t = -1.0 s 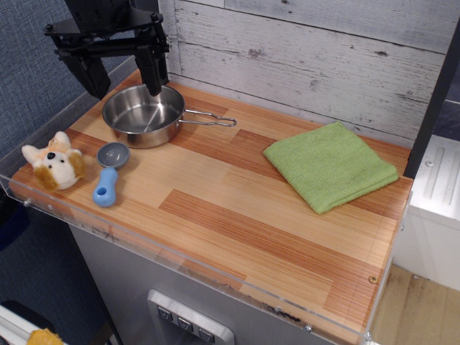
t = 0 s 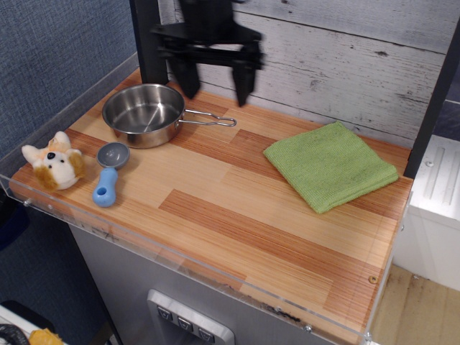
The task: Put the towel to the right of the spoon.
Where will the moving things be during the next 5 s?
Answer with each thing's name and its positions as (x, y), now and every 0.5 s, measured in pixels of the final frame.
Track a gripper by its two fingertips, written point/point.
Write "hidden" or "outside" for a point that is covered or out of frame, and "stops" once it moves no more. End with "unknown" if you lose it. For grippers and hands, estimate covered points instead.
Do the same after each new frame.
green towel: (331, 165) (331, 165) (331, 165) (331, 165) (331, 165) (331, 165) (330, 166) (312, 182) (281, 205) (241, 208) (202, 211)
black robot gripper: (190, 98)/(241, 106) (279, 120)/(325, 138) (311, 144)/(353, 167) (309, 146)/(348, 170) (310, 152)/(348, 178) (311, 158)/(347, 185) (310, 160)/(344, 188) (292, 173)/(326, 203) (260, 193)/(295, 225) (220, 194)/(256, 225) (180, 195)/(216, 225)

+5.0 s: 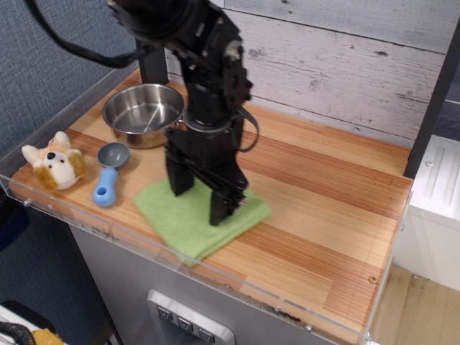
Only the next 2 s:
green towel: (202, 211) (190, 206) stops
black robot gripper: (180, 195)/(216, 225) (172, 189)/(210, 217) (193, 172)/(233, 197) (210, 120)/(254, 143) (213, 77)/(262, 99)

